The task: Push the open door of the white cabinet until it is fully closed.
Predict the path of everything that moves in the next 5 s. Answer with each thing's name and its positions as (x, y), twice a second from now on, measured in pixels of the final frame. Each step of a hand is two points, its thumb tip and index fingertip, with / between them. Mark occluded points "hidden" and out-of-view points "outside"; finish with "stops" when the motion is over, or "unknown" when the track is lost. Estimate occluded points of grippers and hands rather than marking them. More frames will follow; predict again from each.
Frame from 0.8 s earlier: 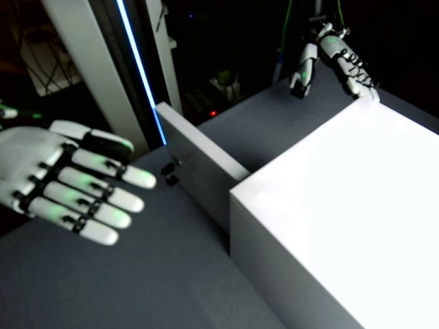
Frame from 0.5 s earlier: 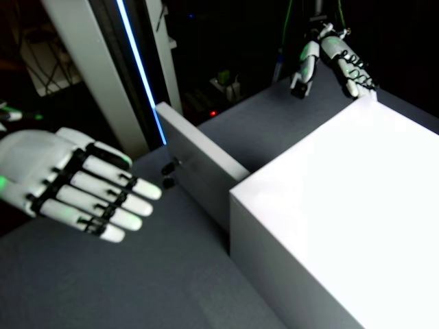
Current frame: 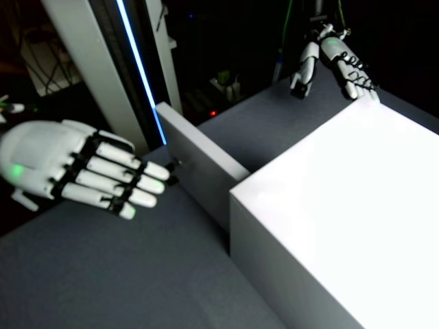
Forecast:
white cabinet door: (203, 174) (203, 174) (208, 171) (215, 168) (232, 162) (250, 158) (268, 160) (292, 172) hidden hidden hidden
left robot hand: (132, 151)/(168, 175) (137, 138)/(176, 162) (148, 134)/(187, 157) (160, 130)/(201, 151) (177, 127)/(223, 143) (194, 123)/(242, 136) (215, 127)/(262, 133) (230, 134)/(279, 140) (235, 136)/(284, 143) (205, 133)/(249, 146) (174, 130)/(213, 148)
right robot hand: (299, 95)/(354, 97) (300, 95)/(357, 97) (301, 95)/(359, 96) (301, 94)/(361, 94) (302, 94)/(363, 93) (303, 92)/(368, 89) (306, 91)/(373, 83) (306, 90)/(375, 81) stops

